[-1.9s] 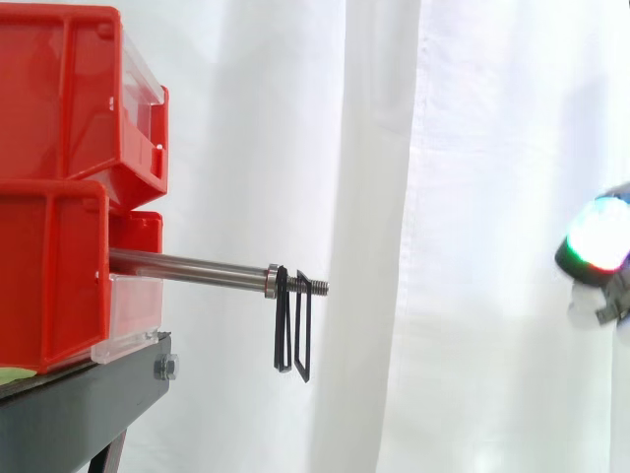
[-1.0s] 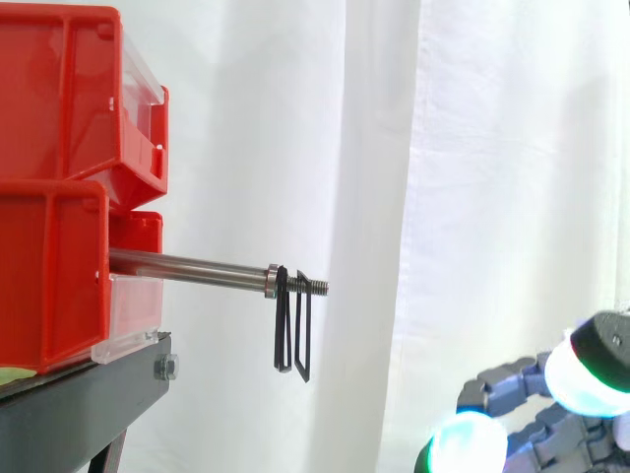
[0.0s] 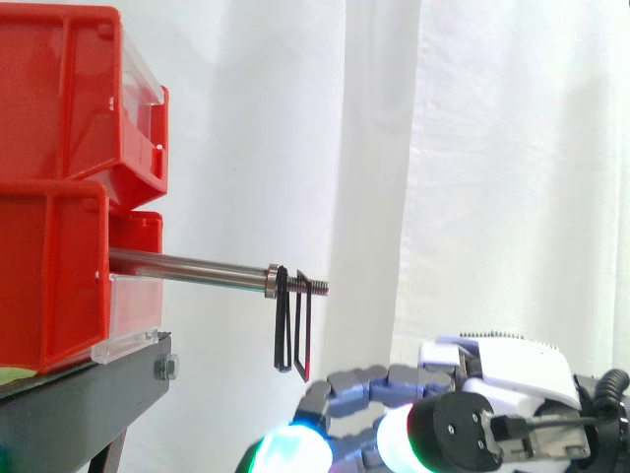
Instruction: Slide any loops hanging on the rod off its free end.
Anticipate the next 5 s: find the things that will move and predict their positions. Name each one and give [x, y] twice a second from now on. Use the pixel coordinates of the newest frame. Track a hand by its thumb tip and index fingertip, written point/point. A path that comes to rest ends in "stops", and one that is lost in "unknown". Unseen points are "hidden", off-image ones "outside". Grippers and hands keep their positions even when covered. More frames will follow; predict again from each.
thick black rubber loop: [282, 319] [282, 319] [282, 319] [283, 319] [286, 319] [288, 319] [297, 321] [298, 320] [310, 331] [340, 384] [389, 417]
thin black rubber loop: [303, 326] [303, 326] [303, 326] [303, 326] [304, 326] [304, 325] [311, 323] [313, 321] [322, 330] [354, 379] [405, 408]
steel rod with threaded end: [217, 274] [217, 274] [217, 274] [217, 274] [217, 274] [217, 274] [217, 274] [217, 274] [218, 277] [221, 285] [222, 290]
robot hand with glowing fingertips: [395, 443]/[289, 467] [383, 397]/[281, 417] [363, 365]/[257, 389] [348, 384]/[243, 411] [333, 366]/[249, 395] [317, 347]/[256, 378] [315, 352]/[282, 379] [312, 351]/[290, 380] [331, 363]/[310, 398] [370, 401]/[349, 435] [423, 426]/[403, 457]

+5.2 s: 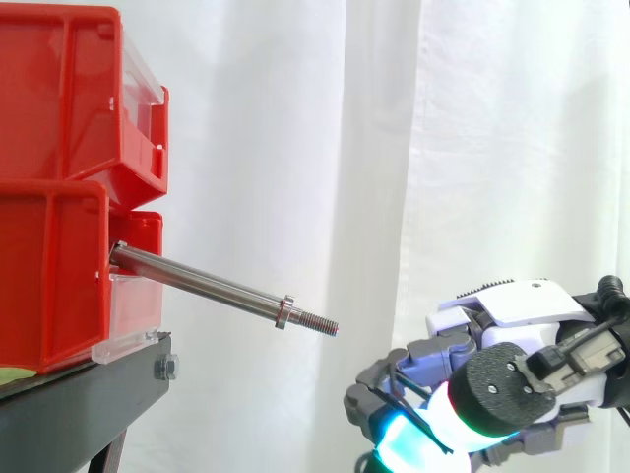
thick black rubber loop: [411, 418] [455, 448] [437, 450] [452, 460] [456, 462] [460, 463] [456, 466] [458, 465] [474, 463] [485, 464] [488, 469]
thin black rubber loop: [426, 407] [468, 450] [454, 448] [464, 448] [467, 455] [470, 461] [470, 463] [472, 463] [482, 463] [489, 465] [489, 468]
robot hand with glowing fingertips: [446, 428]/[426, 458] [485, 449]/[449, 471] [479, 435]/[456, 471] [487, 450]/[460, 471] [489, 449]/[464, 471] [491, 447]/[469, 471] [507, 455]/[469, 471] [506, 453]/[470, 471] [499, 442]/[473, 471] [499, 439]/[476, 471] [510, 452]/[476, 471]

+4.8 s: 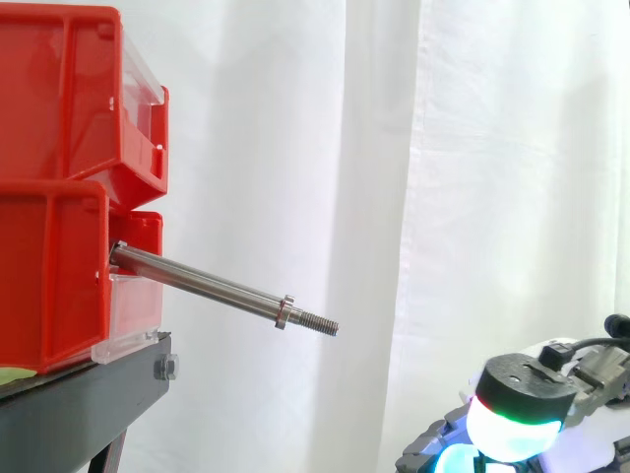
thick black rubber loop: [485, 467] [491, 471] [486, 470] [497, 455] [494, 469] hidden hidden hidden hidden hidden [455, 463]
robot hand with glowing fingertips: [506, 447]/[476, 471] [517, 458]/[475, 471] [508, 454]/[483, 471] [503, 452]/[487, 471] [514, 454]/[488, 471] [509, 457]/[488, 471] [503, 460]/[487, 471] [498, 462]/[485, 471] [493, 463]/[483, 471] [482, 453]/[470, 471] [471, 442]/[456, 471]

